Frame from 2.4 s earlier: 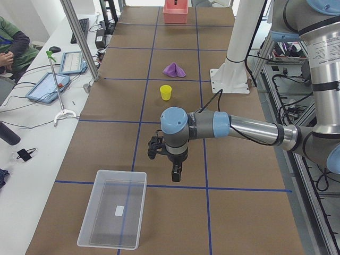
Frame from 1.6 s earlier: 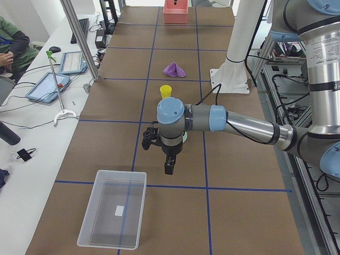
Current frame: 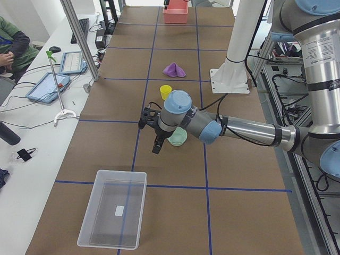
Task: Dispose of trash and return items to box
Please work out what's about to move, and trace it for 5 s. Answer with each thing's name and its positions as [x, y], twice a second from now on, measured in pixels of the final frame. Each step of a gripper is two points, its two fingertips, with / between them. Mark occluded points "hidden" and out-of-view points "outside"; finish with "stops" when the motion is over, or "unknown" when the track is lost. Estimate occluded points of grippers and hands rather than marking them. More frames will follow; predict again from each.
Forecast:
pale green bowl: [177, 137] [177, 137] [177, 137] [177, 137] [177, 137] [173, 136] [169, 134] [162, 136] [137, 155] [129, 177] [125, 197]
robot's left gripper: [154, 151]/[160, 135] [166, 149]/[169, 135] [171, 153]/[173, 139] [173, 147]/[175, 138] [174, 145]/[175, 140] [172, 145]/[173, 141] [173, 137]/[173, 137] [160, 143]/[161, 142] [130, 163]/[130, 162] [108, 196]/[108, 196] [117, 206]/[118, 206]
robot's right gripper: [166, 9]/[165, 5] [166, 16]/[166, 12] stops

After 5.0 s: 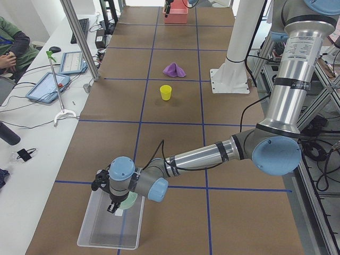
robot's left gripper: [117, 206]/[117, 205] [122, 203]/[122, 203] [121, 199]/[125, 192] [117, 168]/[124, 151] [144, 122]/[145, 108] [167, 101]/[167, 90] [170, 98]/[170, 88] [169, 96]/[168, 86] [167, 98]/[166, 88] [166, 100]/[165, 94] [165, 93]/[165, 93]

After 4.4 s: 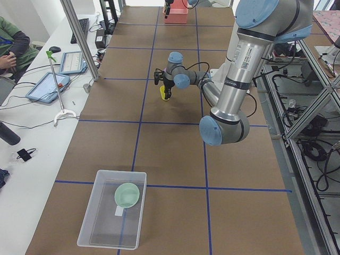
yellow cup: [166, 92] [165, 90] [150, 108] [132, 130] [115, 152] [115, 196] [119, 209] [124, 219] [125, 223] stops
robot's left gripper: [166, 101]/[165, 93] [166, 94]/[166, 94] [156, 92]/[156, 91] [135, 113]/[135, 112] [110, 158]/[110, 158] [109, 204]/[109, 203] [117, 219]/[117, 219] [121, 224]/[121, 223] [119, 230]/[125, 218] [106, 213]/[116, 193] [133, 179]/[140, 160]

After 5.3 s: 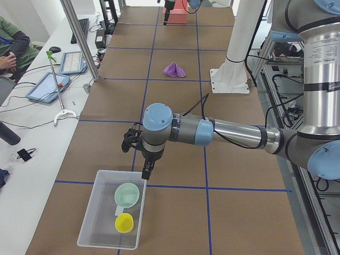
purple cloth: [174, 71] [174, 71] [174, 71] [174, 71] [172, 67] [166, 55] [160, 43] [156, 29] [163, 8] [170, 2] [172, 6]
robot's left gripper: [146, 177]/[153, 158] [151, 178]/[157, 159] [152, 180]/[158, 161] [153, 182]/[158, 162] [153, 183]/[158, 163] [153, 190]/[158, 170] [167, 195]/[170, 174] [174, 197]/[177, 176] [174, 196]/[177, 175] [172, 193]/[175, 173] [171, 192]/[174, 172]
robot's right gripper: [165, 26]/[166, 21] [166, 41]/[169, 36] [170, 60]/[173, 53] [173, 66]/[175, 61] [174, 67]/[176, 63] [173, 63]/[173, 62] [164, 47]/[164, 47] [156, 21]/[156, 20] [163, 1]/[163, 1] outside outside

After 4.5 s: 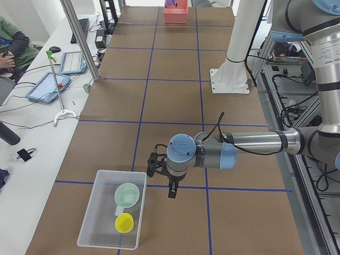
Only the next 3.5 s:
purple cloth: [171, 2] [172, 7] [173, 11] stops
robot's right gripper: outside outside [173, 0]/outside [172, 0]/outside [176, 2]/outside stops

